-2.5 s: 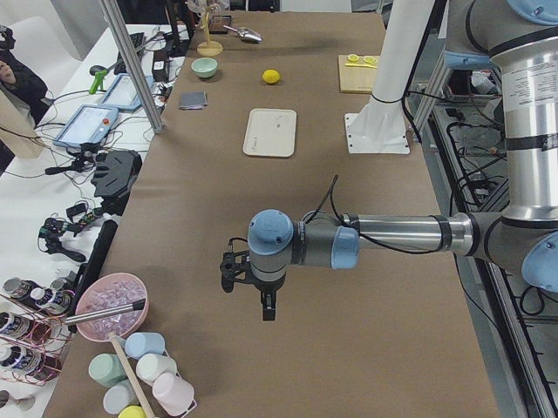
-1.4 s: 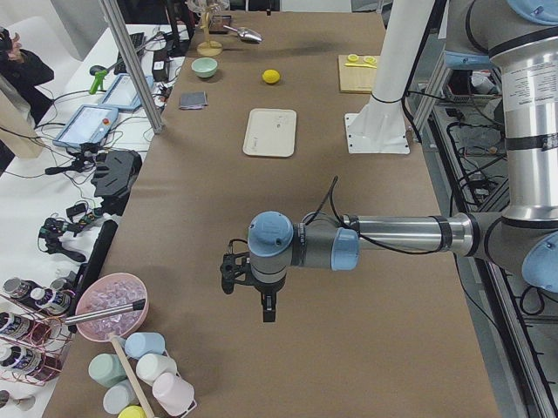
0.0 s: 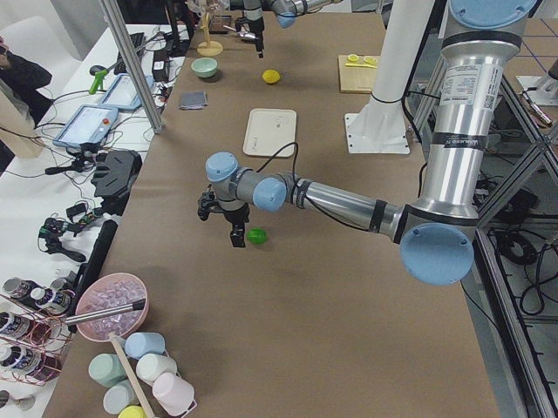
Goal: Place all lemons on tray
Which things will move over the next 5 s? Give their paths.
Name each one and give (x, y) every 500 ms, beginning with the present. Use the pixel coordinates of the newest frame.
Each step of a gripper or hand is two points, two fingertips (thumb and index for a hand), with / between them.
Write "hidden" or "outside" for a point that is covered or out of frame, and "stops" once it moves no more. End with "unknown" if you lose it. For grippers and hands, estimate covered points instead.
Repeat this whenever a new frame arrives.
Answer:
yellow lemon: (271, 77) (271, 77) (271, 77) (271, 77) (270, 77) (265, 76) (265, 84) (267, 95) (268, 104) (271, 108) (273, 112)
green lime: (256, 236) (256, 236) (256, 236) (256, 236) (256, 236) (256, 236) (257, 235) (258, 233) (259, 225) (258, 200) (259, 175)
left gripper: (239, 247)/(238, 240) (239, 245)/(236, 239) (238, 243)/(235, 237) (237, 243)/(233, 236) (237, 242)/(233, 236) (243, 241)/(240, 234) (249, 241)/(245, 233) (254, 242)/(250, 232) (257, 235)/(254, 225) (257, 209)/(253, 200) (258, 184)/(253, 176)
right gripper: (261, 58)/(261, 55) (263, 66)/(263, 62) (266, 74)/(265, 70) (269, 78)/(268, 73) (271, 81)/(269, 75) (266, 80)/(264, 74) (266, 88)/(264, 82) (267, 99)/(265, 93) (268, 108)/(266, 101) stops

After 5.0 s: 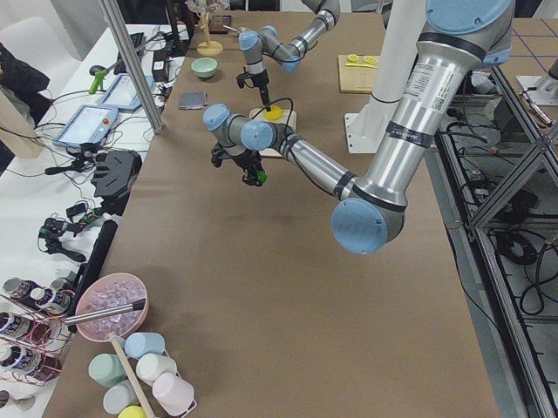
green lime: (258, 177) (265, 158) (273, 140) (275, 133) (273, 138) (271, 142) stops
left gripper: (257, 185)/(252, 178) (265, 167)/(260, 159) (273, 148)/(268, 141) (273, 140)/(269, 134) (268, 144)/(264, 138) (262, 149)/(259, 144) (256, 201)/(255, 195) (250, 253)/(251, 246) (244, 305)/(247, 298) (248, 304)/(250, 298) (254, 304)/(255, 299)
right gripper: (269, 111)/(267, 104) (266, 93)/(265, 88) (263, 76)/(263, 71) (261, 60)/(261, 55) (261, 45)/(261, 41) (260, 31)/(260, 28) outside outside outside outside outside
human hand: outside outside (6, 47)/(4, 36) (7, 46)/(4, 35) (8, 44)/(5, 34) (10, 43)/(6, 32) (10, 43)/(7, 32) (10, 43)/(8, 32) (10, 43)/(9, 32) (15, 43)/(16, 35) (17, 43)/(21, 37)

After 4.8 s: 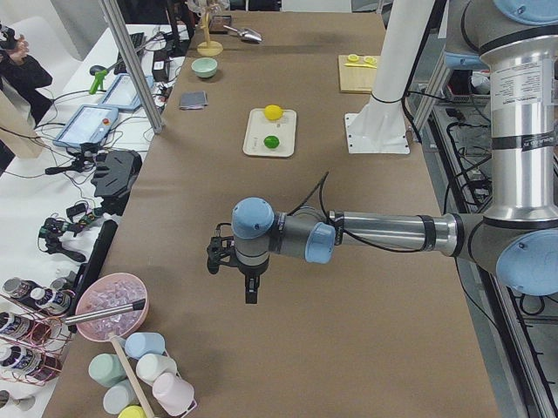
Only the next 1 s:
left gripper: (251, 303)/(252, 298) (259, 306)/(259, 300) (264, 307)/(264, 301)

